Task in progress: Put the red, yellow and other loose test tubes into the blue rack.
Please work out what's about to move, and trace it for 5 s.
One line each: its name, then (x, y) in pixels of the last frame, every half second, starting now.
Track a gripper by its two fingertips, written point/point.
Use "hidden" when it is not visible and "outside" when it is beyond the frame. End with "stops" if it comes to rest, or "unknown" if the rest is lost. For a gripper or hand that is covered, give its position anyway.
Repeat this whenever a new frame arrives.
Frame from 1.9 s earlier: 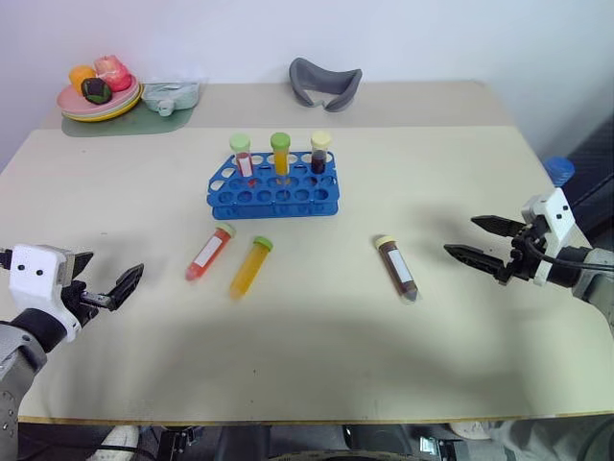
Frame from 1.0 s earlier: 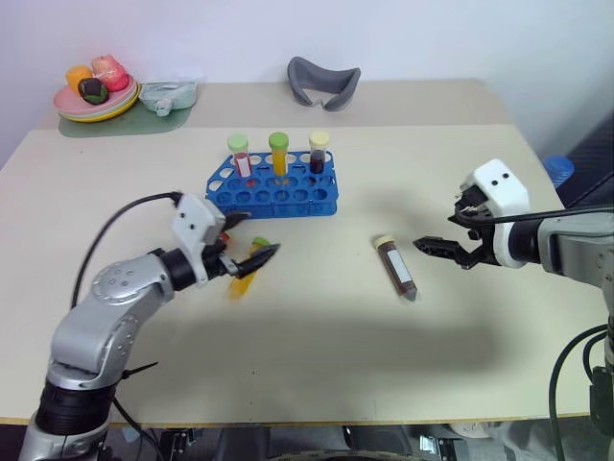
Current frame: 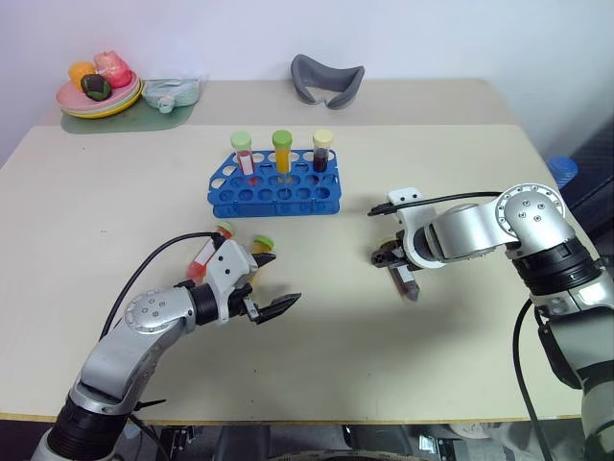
dark brown test tube with cream cap: (396, 269) (396, 264) (319, 159) (319, 159) (315, 165) (313, 164) (317, 176) (315, 179) (322, 179) stops
left gripper: (276, 256)/(301, 294) (274, 257)/(299, 294) (233, 215)/(269, 239) (229, 200)/(268, 221) (234, 193)/(275, 217) (237, 201)/(275, 224) (226, 217)/(267, 236) (243, 226)/(282, 245) (236, 237)/(274, 256) (239, 252)/(272, 271) (245, 253)/(262, 266)
right gripper: (373, 260)/(407, 240) (377, 252)/(395, 243) (300, 148)/(324, 140) (304, 143)/(328, 138) (301, 152)/(325, 146) (300, 153)/(324, 148) (327, 141)/(368, 119) (342, 251)/(358, 205) (338, 282)/(346, 230) (333, 283)/(343, 231) (331, 286)/(339, 234)

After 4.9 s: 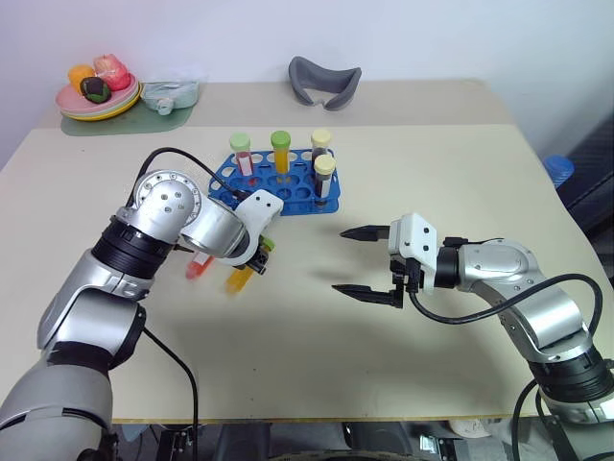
yellow test tube with green cap: (249, 265) (248, 263) (263, 229) (279, 195) (290, 167) (290, 170) (288, 182) stops
left gripper: (246, 254)/(263, 266) (244, 252)/(261, 265) (258, 217)/(277, 228) (272, 182)/(293, 191) (281, 151)/(303, 157) (281, 153)/(304, 156) (264, 137)/(310, 160) (171, 181)/(212, 203) (179, 240)/(221, 256) (191, 234)/(228, 251) (197, 235)/(219, 245)
right gripper: (331, 286)/(339, 234) (331, 286)/(339, 234) (327, 270)/(342, 224) (323, 254)/(346, 214) (319, 241)/(350, 206) (319, 240)/(350, 206) (319, 240)/(349, 206) (322, 261)/(346, 218) (300, 270)/(319, 224) (303, 279)/(322, 233) (303, 281)/(321, 235)

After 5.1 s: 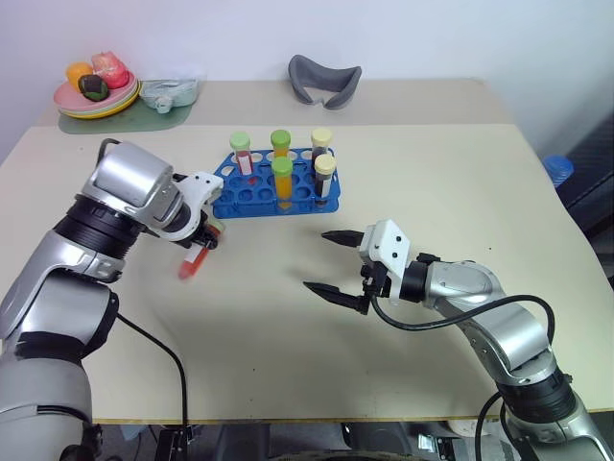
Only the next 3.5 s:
red test tube with pale green cap: (201, 250) (173, 153) (199, 158) (226, 164) (242, 169) (243, 179) stops
left gripper: (199, 235)/(216, 244) (167, 137)/(187, 142) (191, 144)/(212, 148) (216, 151)/(237, 153) (229, 155)/(254, 158) (222, 156)/(264, 163) (212, 151)/(263, 164) (149, 198)/(199, 216)
right gripper: (302, 281)/(320, 235) (305, 281)/(323, 234) (306, 276)/(325, 230) (307, 271)/(327, 226) (307, 268)/(328, 224) (307, 268)/(328, 224) (308, 266)/(330, 222) (394, 241)/(422, 207)

